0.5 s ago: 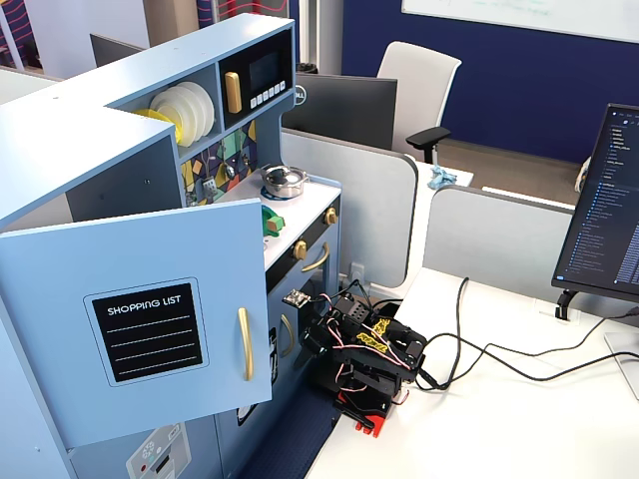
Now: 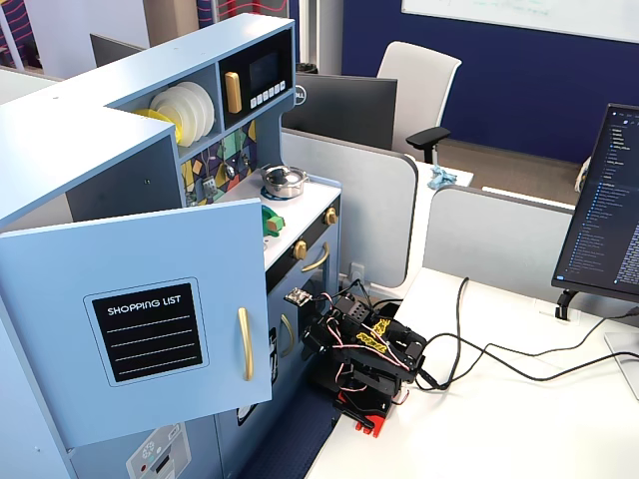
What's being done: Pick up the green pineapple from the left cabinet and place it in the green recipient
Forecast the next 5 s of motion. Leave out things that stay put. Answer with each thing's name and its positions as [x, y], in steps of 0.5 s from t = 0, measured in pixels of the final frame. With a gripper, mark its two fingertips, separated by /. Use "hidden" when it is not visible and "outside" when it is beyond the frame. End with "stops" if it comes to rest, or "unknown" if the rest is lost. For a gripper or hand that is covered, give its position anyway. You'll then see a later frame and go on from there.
black robot gripper: [300, 362]/[296, 365] [275, 346]/[271, 354] [250, 329]/[246, 342] [237, 336]/[231, 353] [224, 342]/[216, 364] [212, 343]/[203, 367] [200, 340]/[191, 365] [190, 343]/[183, 362] [196, 321]/[190, 334] [212, 278]/[205, 291] [228, 236]/[221, 247]

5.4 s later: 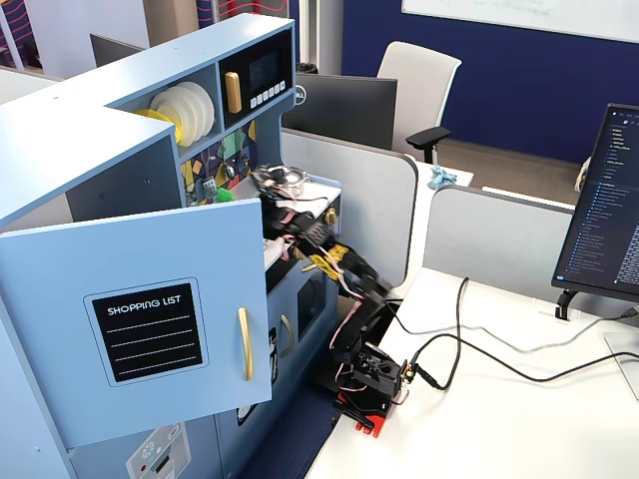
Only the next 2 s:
black robot gripper: [225, 203]/[216, 214] [198, 200]/[194, 224] [208, 199]/[204, 222] [257, 291]/[252, 303] [287, 346]/[281, 351]

